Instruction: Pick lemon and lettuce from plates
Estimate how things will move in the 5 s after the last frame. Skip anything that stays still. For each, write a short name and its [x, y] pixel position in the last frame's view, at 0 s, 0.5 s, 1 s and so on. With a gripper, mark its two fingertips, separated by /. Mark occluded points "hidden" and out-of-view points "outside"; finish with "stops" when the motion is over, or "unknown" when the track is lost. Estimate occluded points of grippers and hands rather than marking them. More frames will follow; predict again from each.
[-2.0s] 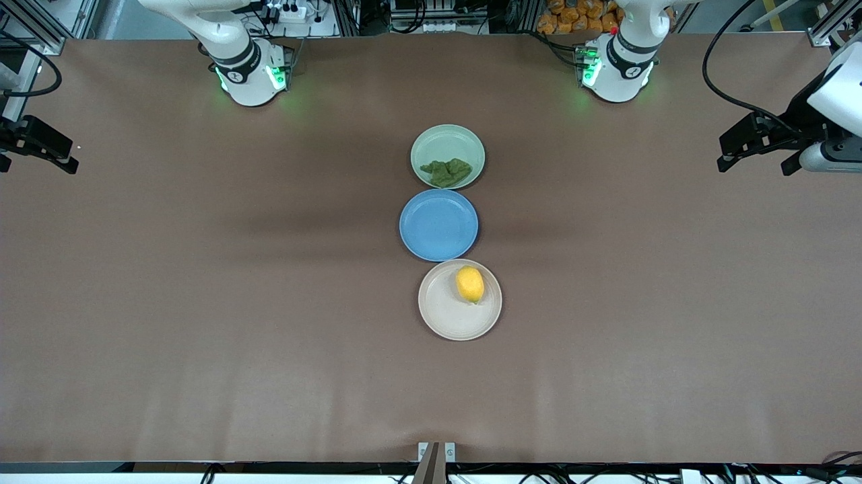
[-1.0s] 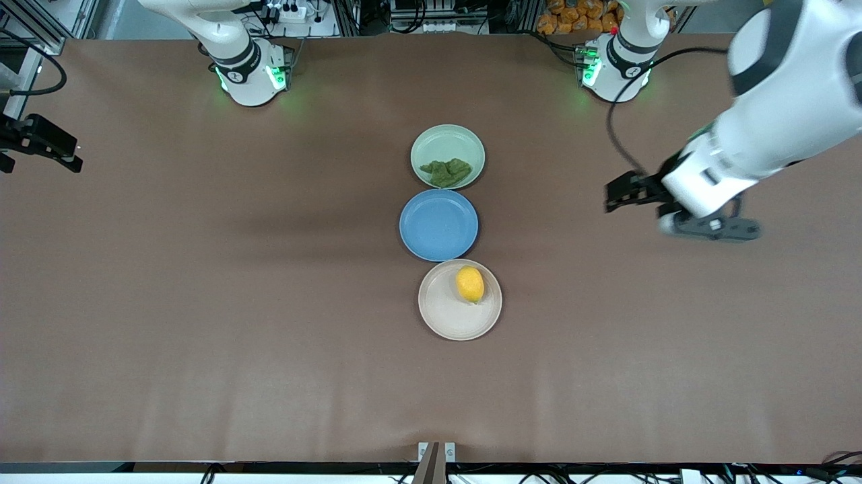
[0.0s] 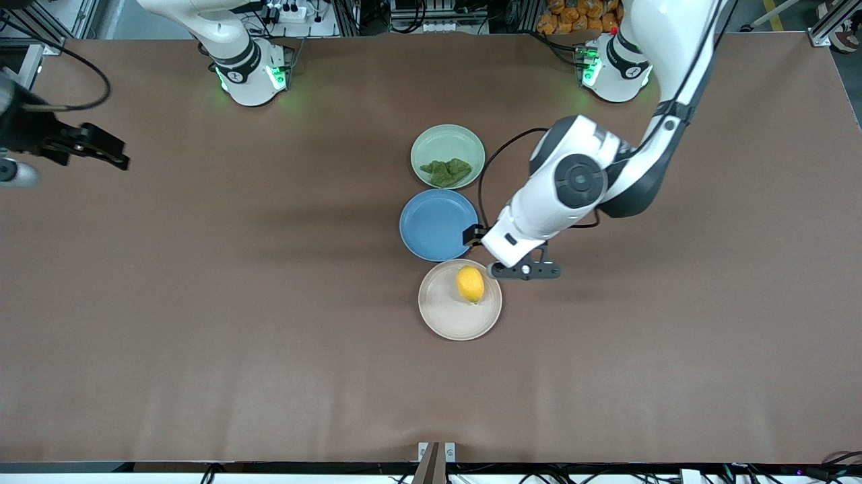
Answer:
yellow lemon: [470, 284] [470, 284] [470, 284] [470, 284] [470, 284] [472, 284] [479, 284] [486, 284] [570, 272] [662, 270] [663, 273]
robot's left gripper: [473, 246]/[514, 247] [458, 256]/[496, 256] [456, 272]/[492, 271] [449, 278]/[484, 274] [454, 284]/[488, 279] [454, 287]/[488, 281] [457, 287]/[479, 284] [463, 290]/[488, 286] [554, 270]/[584, 266] [648, 264]/[676, 267] [639, 266]/[664, 269]
robot's right gripper: [68, 160]/[123, 164] [151, 170]/[200, 182] [245, 174]/[286, 191] [327, 183]/[361, 203] [388, 181]/[416, 204] [419, 172]/[445, 193] [430, 165]/[455, 185] [433, 161]/[458, 180] [434, 164]/[459, 183] [437, 165]/[458, 180] [446, 173]/[450, 175]

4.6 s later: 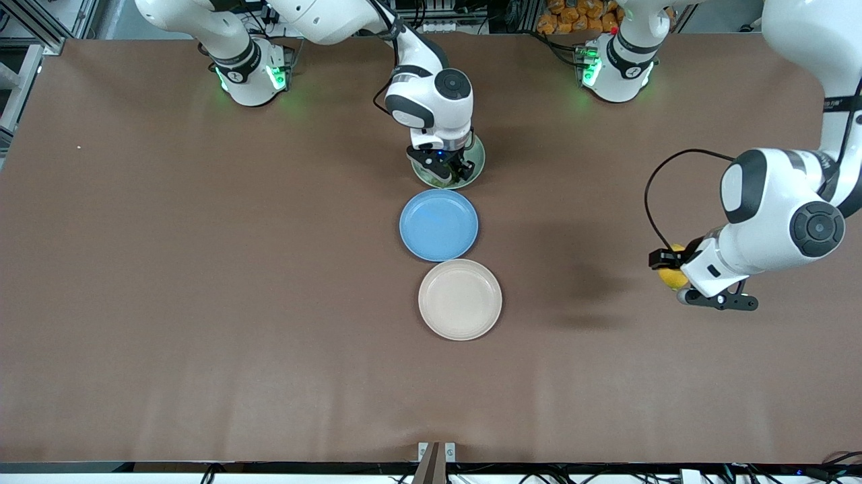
yellow lemon: [673, 270] [662, 273] [650, 276] [641, 279] stops
green lettuce leaf: [447, 172] [441, 174] [434, 175] [409, 182] [336, 204] [263, 233] [235, 242] [222, 244] [209, 246] [219, 246] [229, 246]
robot's left gripper: [653, 266]/[681, 269] [637, 268]/[662, 270] [623, 275]/[645, 277] [625, 279]/[648, 281] [630, 285]/[665, 288] [662, 276]/[703, 280] [700, 269]/[754, 276] [726, 232]/[786, 235] [738, 195]/[800, 192] [743, 189]/[805, 184] [744, 190]/[804, 185]
robot's right gripper: [437, 165]/[458, 180] [447, 173]/[449, 175] [445, 173]/[446, 174] [417, 183]/[418, 184] [347, 199]/[348, 200] [272, 226]/[274, 227] [213, 248]/[214, 248] [195, 242]/[196, 242] [214, 240]/[215, 240] [184, 231]/[211, 236] [146, 227]/[189, 234]

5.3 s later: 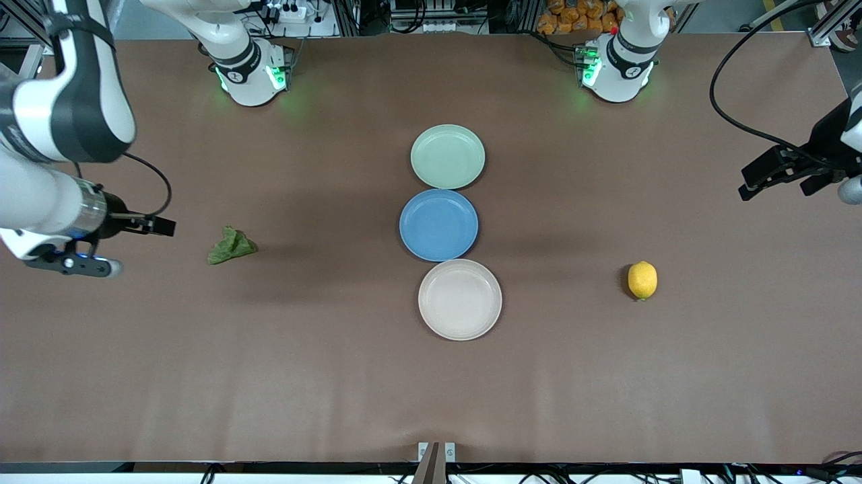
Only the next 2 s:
robot's left gripper: [744, 196]/[801, 191] [749, 193]/[805, 187] [768, 183]/[825, 177] [776, 180]/[836, 174] [777, 179]/[837, 172]
robot's right gripper: [124, 224]/[170, 231] [88, 212]/[138, 217] [51, 177]/[103, 181] [33, 156]/[89, 161] [17, 177]/[73, 181]

